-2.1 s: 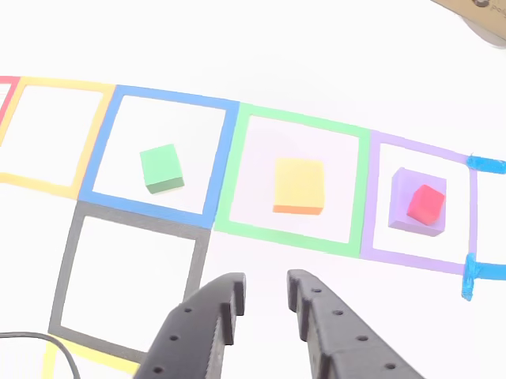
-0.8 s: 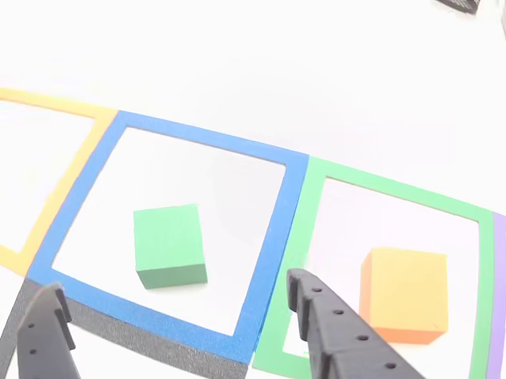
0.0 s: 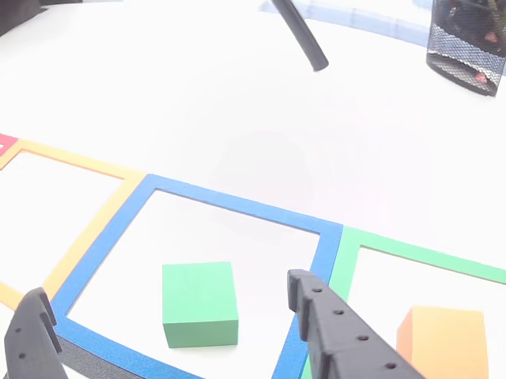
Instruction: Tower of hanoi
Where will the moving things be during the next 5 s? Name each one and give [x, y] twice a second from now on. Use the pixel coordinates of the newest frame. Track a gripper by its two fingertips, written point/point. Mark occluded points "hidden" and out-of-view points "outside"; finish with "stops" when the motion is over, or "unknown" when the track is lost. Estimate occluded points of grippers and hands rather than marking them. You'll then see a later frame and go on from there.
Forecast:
green block: [200, 305] [196, 324] [199, 320] [208, 294] [217, 268] [221, 269] [233, 268] stops
small red cube: hidden hidden hidden hidden hidden hidden hidden hidden [478, 282] [392, 244] [410, 202]
large purple block: hidden hidden hidden hidden hidden hidden hidden hidden [465, 275] [384, 242] [395, 205]
robot gripper: [40, 288]/[292, 271] [40, 288]/[292, 271] [40, 288]/[292, 271] [52, 285]/[292, 271] [65, 283]/[292, 271] [133, 273]/[292, 271] [172, 271]/[295, 270] stops

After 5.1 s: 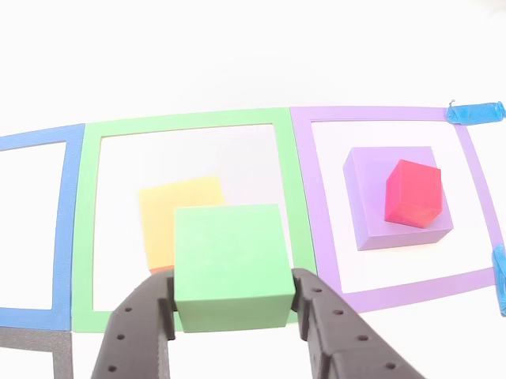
green block: [233, 268] [233, 268] [233, 268] [233, 276] [231, 290] [224, 285] [206, 252] [108, 269] [23, 306] [0, 375] hidden
small red cube: [414, 193] [469, 250] [502, 260] [504, 260] [504, 267] [468, 262] [372, 238] [256, 217] [161, 223] [158, 300] [172, 320]
large purple block: [397, 197] [448, 256] [483, 267] [487, 269] [485, 277] [449, 268] [363, 235] [253, 215] [163, 221] [164, 297] [178, 318]
robot gripper: [172, 271]/[295, 270] [172, 271]/[295, 270] [172, 271]/[295, 270] [160, 271]/[294, 270] [141, 273]/[293, 271] [161, 273]/[292, 271] [240, 274]/[292, 271] [187, 273]/[292, 271] [133, 273]/[292, 271] [99, 276]/[292, 271] [101, 276]/[292, 271]

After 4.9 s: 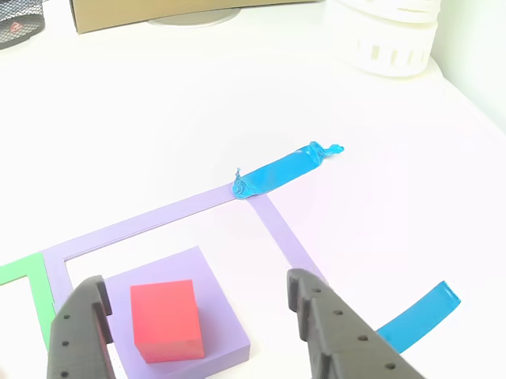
green block: hidden hidden hidden hidden hidden hidden [53, 354] [185, 291] hidden hidden [251, 350]
small red cube: [167, 321] [191, 315] [214, 310] [234, 303] [240, 297] [246, 290] [250, 286] stops
large purple block: [174, 319] [194, 315] [213, 312] [232, 309] [244, 308] [255, 308] [282, 297] [331, 269] [361, 277] [413, 303] [464, 324]
robot gripper: [99, 276]/[292, 271] [109, 275]/[292, 271] [120, 274]/[292, 271] [133, 273]/[292, 271] [161, 272]/[293, 270] [188, 271]/[294, 270] [204, 271]/[294, 270] stops

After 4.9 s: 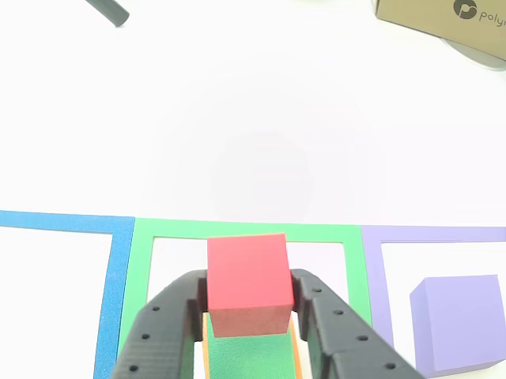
green block: [250, 353] [255, 340] [255, 338] [249, 326] [243, 314] [239, 305] [238, 322] [222, 340] [154, 260] [97, 264] [29, 300]
small red cube: [250, 286] [250, 286] [250, 286] [250, 286] [250, 286] [250, 286] [247, 308] [228, 331] [154, 258] [95, 261] [27, 300]
large purple block: [461, 325] [477, 318] [472, 320] [471, 308] [471, 297] [470, 290] [462, 304] [422, 313] [309, 226] [213, 213] [173, 225]
robot gripper: [204, 271]/[294, 270] [204, 271]/[294, 270] [204, 271]/[294, 270] [204, 271]/[294, 270] [204, 271]/[294, 270] [197, 271]/[294, 270] [158, 272]/[293, 270] [145, 273]/[292, 271] [239, 274]/[292, 271] [216, 276]/[292, 271] [94, 283]/[292, 271]

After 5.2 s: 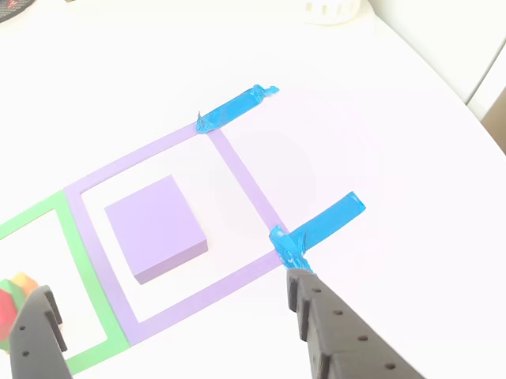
large purple block: [157, 230] [119, 302] [138, 299] [149, 308] [167, 305] [188, 297] [191, 295] [198, 288] [205, 282] stops
robot gripper: [46, 287]/[292, 271] [33, 291]/[292, 271] [28, 291]/[292, 271] [27, 291]/[292, 271] [34, 289]/[292, 271] [43, 287]/[292, 271] [81, 280]/[292, 271] [96, 277]/[293, 270] [108, 275]/[293, 270] stops

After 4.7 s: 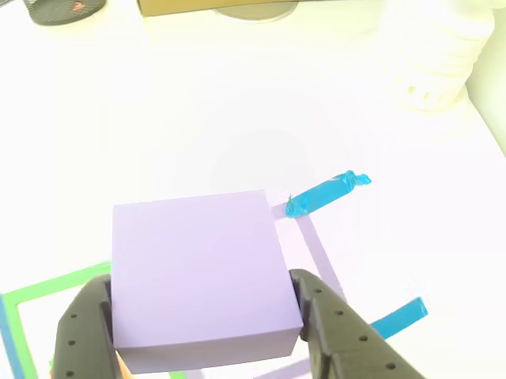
green block: [81, 377] hidden hidden [369, 319] [441, 365] [488, 358] [504, 361] [504, 371] [504, 377] hidden hidden
small red cube: hidden hidden hidden [384, 326] [445, 377] hidden hidden hidden hidden hidden hidden
large purple block: [205, 282] [205, 282] [205, 282] [205, 282] [205, 282] [205, 282] [205, 289] [205, 301] [203, 322] [191, 376] [151, 273]
robot gripper: [108, 275]/[293, 270] [108, 275]/[293, 270] [108, 275]/[293, 270] [108, 275]/[293, 270] [108, 275]/[293, 270] [108, 275]/[293, 270] [102, 276]/[293, 270] [93, 277]/[292, 271] [106, 277]/[292, 271] [207, 271]/[292, 271] [226, 273]/[292, 271]

